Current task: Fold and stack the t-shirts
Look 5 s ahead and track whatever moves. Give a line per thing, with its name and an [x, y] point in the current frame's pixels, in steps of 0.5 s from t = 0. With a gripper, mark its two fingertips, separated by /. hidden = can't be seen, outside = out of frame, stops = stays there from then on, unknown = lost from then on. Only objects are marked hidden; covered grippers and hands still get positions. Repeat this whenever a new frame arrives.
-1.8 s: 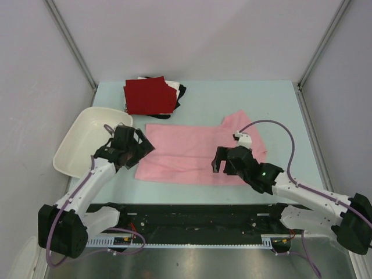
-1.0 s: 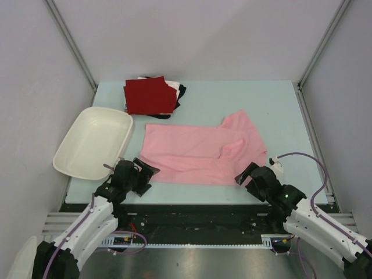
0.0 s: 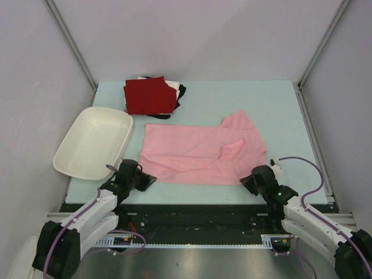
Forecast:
pink t-shirt: [203, 153] [203, 159] [203, 163] stops
robot's left gripper: [155, 179]/[155, 179] [151, 185]/[151, 185] [148, 187]/[148, 187] [152, 189]/[152, 189] [154, 192]/[156, 189] [152, 200]/[161, 186] [157, 174]/[170, 162] [152, 139]/[162, 128] [141, 133]/[151, 128] [140, 140]/[150, 136] [141, 136]/[151, 133]
robot's right gripper: [242, 181]/[242, 181] [242, 187]/[242, 187] [240, 195]/[240, 195] [241, 196]/[241, 196] [241, 194]/[242, 196] [234, 180]/[249, 192] [252, 142]/[268, 154] [248, 124]/[264, 134] [245, 123]/[261, 132] [242, 124]/[258, 133] [241, 125]/[257, 133]

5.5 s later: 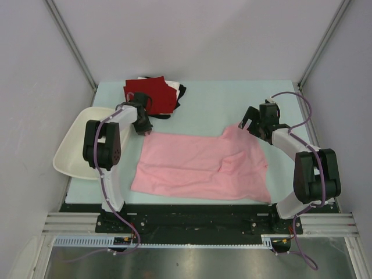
pink t-shirt: [204, 166] [204, 166] [204, 166] [204, 166] [204, 166] [204, 166] [204, 166] [204, 165] [203, 168] [202, 175] [201, 177]
robot's left gripper: [145, 134]/[148, 133] [141, 135]/[152, 132] [149, 133]/[149, 133] [149, 133]/[149, 133] [149, 133]/[149, 133] [149, 133]/[149, 133] [149, 133]/[149, 133] [146, 132]/[146, 132] [143, 141]/[143, 141] [141, 153]/[141, 153] [141, 155]/[141, 155]
robot's right gripper: [240, 125]/[256, 133] [240, 125]/[257, 133] [240, 125]/[257, 133] [242, 126]/[258, 134] [242, 118]/[253, 124] [239, 118]/[248, 122] [243, 122]/[243, 122] [249, 121]/[249, 121] [258, 128]/[258, 128] [253, 155]/[253, 155] [252, 172]/[252, 172]

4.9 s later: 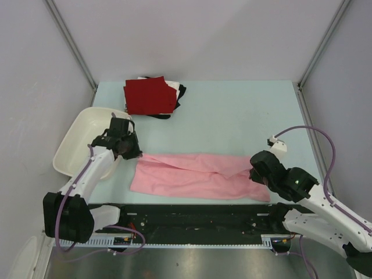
robot's left gripper: [141, 155]/[141, 155] [140, 156]/[140, 156] [131, 164]/[150, 159] [141, 154]/[158, 148] [150, 151]/[164, 142] [153, 160]/[166, 151] [151, 163]/[165, 154] [151, 152]/[165, 143] [151, 160]/[165, 152] [152, 167]/[165, 160] [152, 169]/[166, 162]
robot's right gripper: [252, 171]/[252, 171] [255, 184]/[255, 184] [239, 184]/[260, 192] [255, 151]/[275, 163] [243, 144]/[260, 155] [238, 151]/[253, 163] [251, 154]/[268, 165] [255, 134]/[273, 145] [218, 163]/[236, 168] [209, 187]/[228, 189] [217, 194]/[237, 197]

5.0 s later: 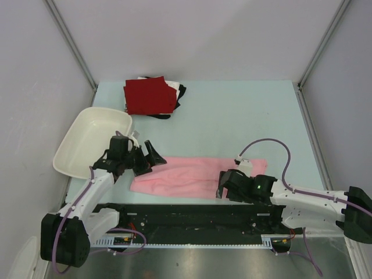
robot's right gripper: [217, 193]/[237, 196] [213, 186]/[233, 190] [205, 178]/[225, 182] [200, 173]/[219, 176] [201, 163]/[220, 167] [206, 183]/[226, 185] [202, 179]/[222, 180] [246, 150]/[265, 161] [257, 162]/[272, 175] [256, 160]/[268, 170] [261, 158]/[261, 158]

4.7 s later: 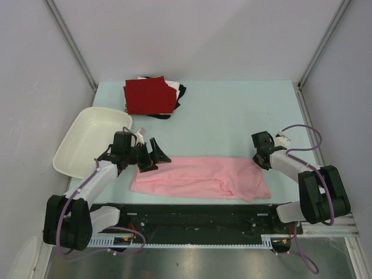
pink t-shirt: [202, 178] [205, 169] [209, 151] [210, 142] [210, 142] [210, 142] [210, 142] [210, 142] [217, 145] [226, 154] [227, 155]
robot's left gripper: [158, 167]/[170, 160] [158, 166]/[170, 159] [158, 162]/[171, 155] [158, 160]/[170, 153] [153, 162]/[166, 156] [150, 162]/[164, 155] [151, 165]/[164, 157] [150, 165]/[163, 158] [152, 169]/[165, 161] [167, 173]/[180, 167] [190, 180]/[203, 179]
robot's right gripper: [261, 162]/[261, 162] [258, 142]/[258, 142] [242, 104]/[242, 104] [227, 77]/[241, 85] [220, 100]/[237, 107] [200, 176]/[216, 182] [187, 180]/[201, 186] [189, 186]/[191, 186] [208, 189]/[208, 189] [233, 202]/[240, 204] [242, 159]/[261, 169]

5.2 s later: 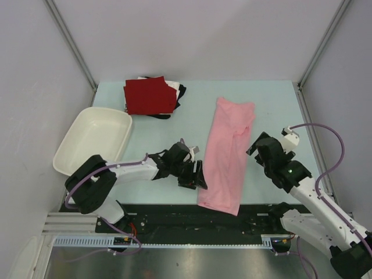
pink t-shirt: [227, 155] [226, 157] [223, 160] [221, 162] [221, 162] [220, 161] [219, 157] [220, 147] [221, 141] stops
robot's left gripper: [196, 188]/[207, 187] [204, 194]/[210, 195] [198, 202]/[198, 202] [194, 207]/[207, 207] [194, 199]/[207, 200] [183, 178]/[196, 174] [182, 177]/[195, 173] [181, 174]/[194, 169] [186, 183]/[199, 180] [200, 193]/[212, 191] [199, 186]/[212, 183]
robot's right gripper: [253, 147]/[271, 159] [248, 150]/[266, 161] [248, 152]/[267, 163] [248, 148]/[264, 159] [245, 126]/[256, 139] [238, 126]/[245, 133] [238, 126]/[238, 126] [236, 110]/[236, 111] [242, 94]/[256, 105] [248, 144]/[266, 152] [249, 160]/[265, 168]

